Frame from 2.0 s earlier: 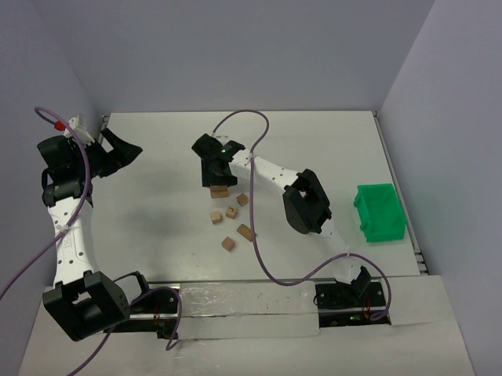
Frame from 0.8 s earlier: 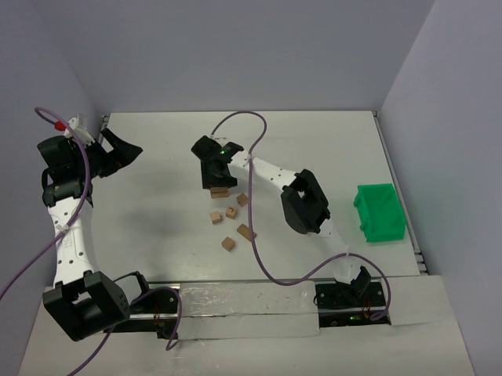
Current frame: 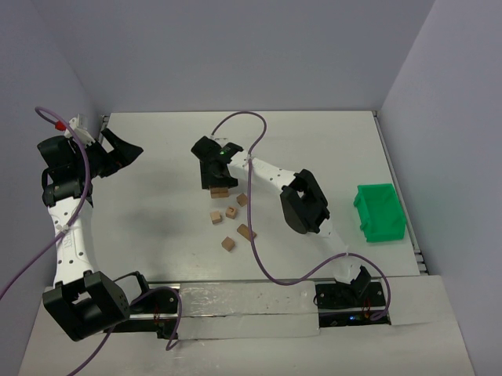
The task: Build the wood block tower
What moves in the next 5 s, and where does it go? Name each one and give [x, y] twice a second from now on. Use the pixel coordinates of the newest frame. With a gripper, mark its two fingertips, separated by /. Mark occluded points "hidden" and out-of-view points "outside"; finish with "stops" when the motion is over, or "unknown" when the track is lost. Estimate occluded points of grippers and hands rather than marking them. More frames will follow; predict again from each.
brown wooden cube: [242, 200] [242, 200] [244, 200] [244, 200] [244, 200] [244, 200] [244, 200] [238, 204] [234, 209] [231, 216] [231, 219]
wooden cube with door mark: [231, 212] [231, 212] [231, 212] [231, 212] [231, 212] [231, 212] [231, 212] [230, 213] [227, 216] [223, 221] [222, 223]
robot's left gripper: [122, 158]/[141, 148] [122, 158]/[141, 148] [124, 158]/[142, 149] [123, 155]/[143, 150] [135, 172]/[156, 181] [142, 178]/[162, 189] stops
robot's right gripper: [210, 188]/[229, 186] [207, 189]/[231, 187] [210, 201]/[235, 198] [204, 216]/[229, 206] [238, 208]/[258, 194] [258, 200]/[266, 196] [244, 195]/[252, 193] [238, 198]/[245, 196] [234, 204]/[240, 202] [230, 213]/[236, 210] [227, 216]/[238, 211]

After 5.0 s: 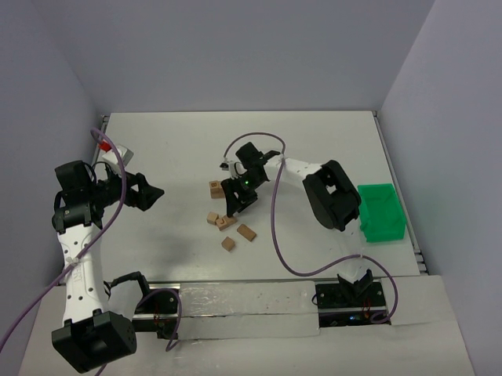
robot's left gripper: [143, 178]/[163, 190] [144, 178]/[164, 191] [173, 183]/[178, 212] [221, 202]/[204, 221] [236, 211]/[215, 223] [240, 211]/[219, 222] [238, 217]/[215, 228] [238, 216]/[216, 228] [237, 217]/[217, 229] [234, 219]/[219, 229] [240, 213]/[226, 224]
robot's right gripper: [228, 216]/[238, 211] [224, 216]/[238, 211] [244, 188]/[257, 178] [285, 181]/[300, 177] [296, 177]/[311, 173] [296, 181]/[311, 177] [296, 183]/[310, 179] stops

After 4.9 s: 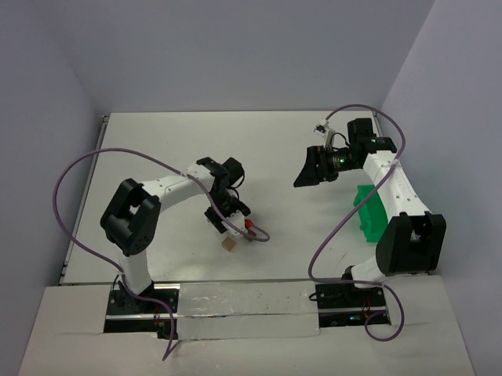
brown wooden cube: hidden hidden [216, 170] [216, 178] stops
robot's left gripper: [236, 216]/[221, 227] [248, 194]/[248, 210] [212, 170]/[230, 168] [211, 180]/[228, 177] [207, 182]/[224, 179] [208, 180]/[225, 178] [209, 182]/[226, 180] [210, 183]/[227, 181] [209, 184]/[226, 182] [206, 184]/[229, 182] [210, 182]/[235, 181]

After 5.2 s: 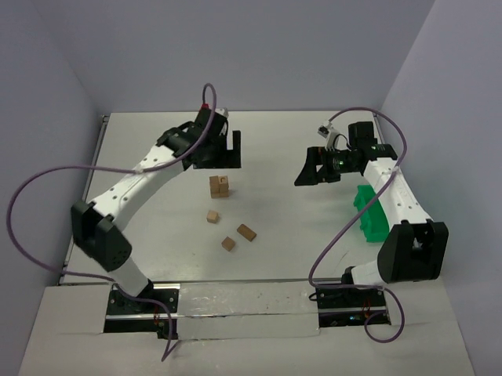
light wooden cube: [213, 216] [213, 216] [213, 216] [213, 216] [213, 216] [213, 216] [213, 216] [218, 221] [224, 226] stops
robot's left gripper: [211, 165]/[238, 165] [186, 196]/[202, 202] [198, 205]/[210, 210] [204, 216]/[215, 219] [203, 217]/[213, 219] [205, 210]/[214, 211] [207, 212]/[213, 213] [212, 217]/[216, 217] [219, 225]/[222, 227] [214, 222]/[221, 225] [217, 221]/[223, 224]
robot's right gripper: [295, 183]/[311, 181] [279, 202]/[296, 191] [275, 204]/[291, 196] stops

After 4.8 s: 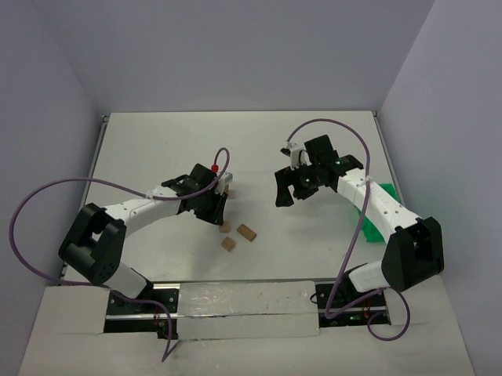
light wooden cube: [224, 226] [228, 227] [233, 231] [234, 234] stops
robot's left gripper: [216, 221]/[222, 223] [222, 223]/[227, 225] [227, 227]/[232, 230] [226, 233]/[231, 237] [226, 225]/[236, 233] [194, 161]/[218, 167] [163, 170]/[189, 170] [170, 175]/[193, 176] stops
robot's right gripper: [276, 204]/[293, 195] [276, 204]/[293, 195] [276, 204]/[293, 195] [276, 204]/[293, 195] [276, 204]/[292, 195] [252, 228]/[268, 213] [229, 249]/[249, 233] [222, 247]/[243, 231] [224, 248]/[242, 231] [221, 251]/[237, 233] [221, 252]/[237, 234]

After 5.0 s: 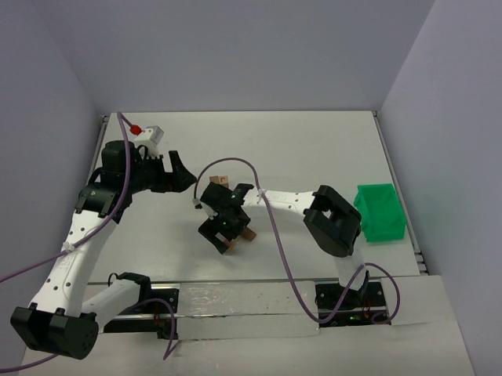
robot's left gripper: [173, 177]/[195, 178] [173, 178]/[195, 179] [172, 177]/[195, 178] [168, 177]/[191, 176] [167, 176]/[189, 175] [165, 176]/[188, 174] [165, 176]/[187, 174] [163, 176]/[186, 173] [141, 160]/[165, 154] [126, 153]/[150, 144] [128, 160]/[152, 151]
robot's right gripper: [221, 252]/[237, 234] [224, 251]/[238, 234] [224, 252]/[238, 235] [224, 250]/[236, 237] [226, 245]/[239, 232] [221, 243]/[235, 230] [219, 245]/[235, 231] [219, 243]/[233, 231] [216, 215]/[233, 203] [216, 176]/[234, 169] [213, 176]/[232, 170]

